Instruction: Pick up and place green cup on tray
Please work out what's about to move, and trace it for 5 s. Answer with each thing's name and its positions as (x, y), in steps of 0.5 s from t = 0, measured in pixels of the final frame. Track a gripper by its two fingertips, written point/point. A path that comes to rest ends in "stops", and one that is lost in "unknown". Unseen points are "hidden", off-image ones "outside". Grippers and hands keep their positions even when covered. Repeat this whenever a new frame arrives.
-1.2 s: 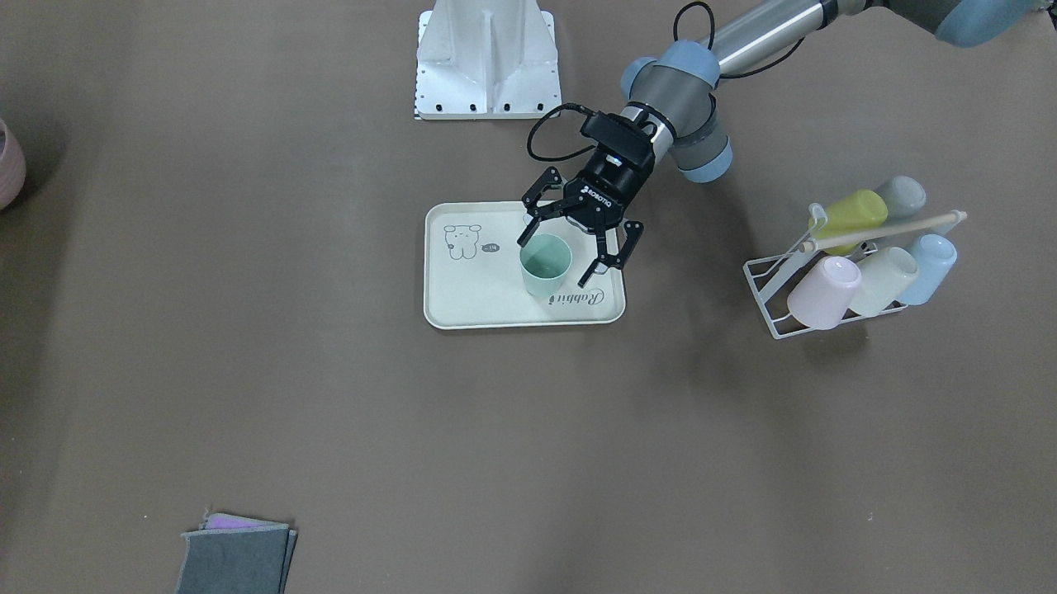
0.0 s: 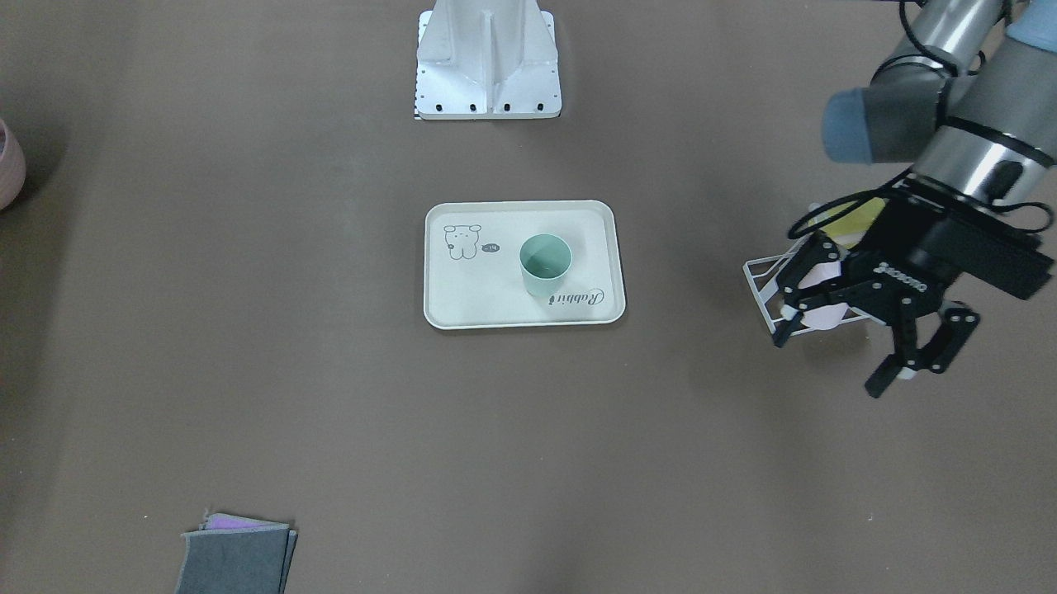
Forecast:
robot's left gripper: (864, 390)/(778, 345) (1044, 358)/(964, 332) outside outside outside outside outside outside outside outside outside

